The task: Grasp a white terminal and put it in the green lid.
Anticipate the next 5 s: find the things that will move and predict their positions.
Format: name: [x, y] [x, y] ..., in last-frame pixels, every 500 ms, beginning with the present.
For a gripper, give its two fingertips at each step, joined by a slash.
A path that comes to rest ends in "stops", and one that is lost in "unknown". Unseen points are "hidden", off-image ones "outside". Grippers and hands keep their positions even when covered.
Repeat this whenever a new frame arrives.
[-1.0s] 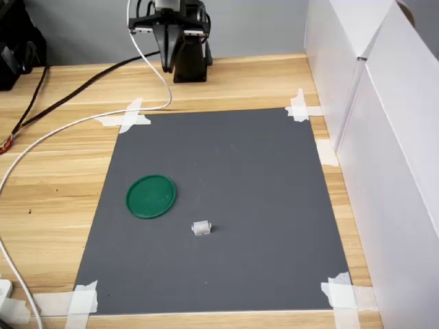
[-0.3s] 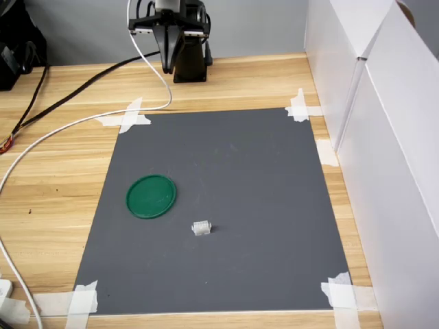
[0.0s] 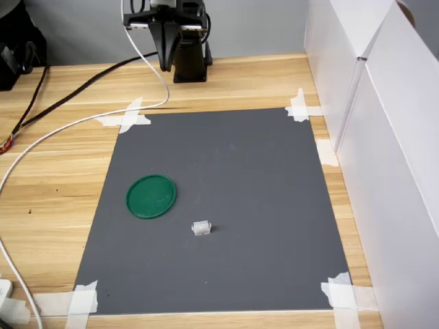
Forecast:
gripper: [168, 73]/[168, 73] [156, 78]/[156, 78] [165, 97]/[165, 97] [196, 114]/[196, 114] [193, 143]/[176, 160] [196, 152]/[168, 189] [210, 165]/[187, 203] [206, 188]/[186, 229] [214, 192]/[198, 232] [206, 201]/[193, 239] [209, 209]/[197, 248]

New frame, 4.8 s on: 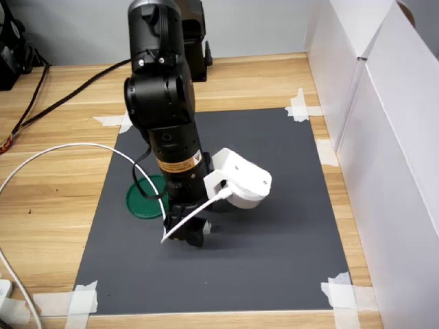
white terminal: [202, 228] [202, 228] [197, 221] [161, 178] [123, 149] [136, 163] [144, 178] [146, 187] stops
gripper: [208, 206]/[197, 244] [208, 213]/[199, 244] [203, 222]/[200, 228] [163, 173]/[158, 178] [122, 146]/[116, 151] [138, 162]/[133, 166] [148, 178]/[144, 182] [152, 184]/[144, 191] [167, 179]/[138, 203] [139, 140]/[135, 142] [122, 34]/[122, 34]

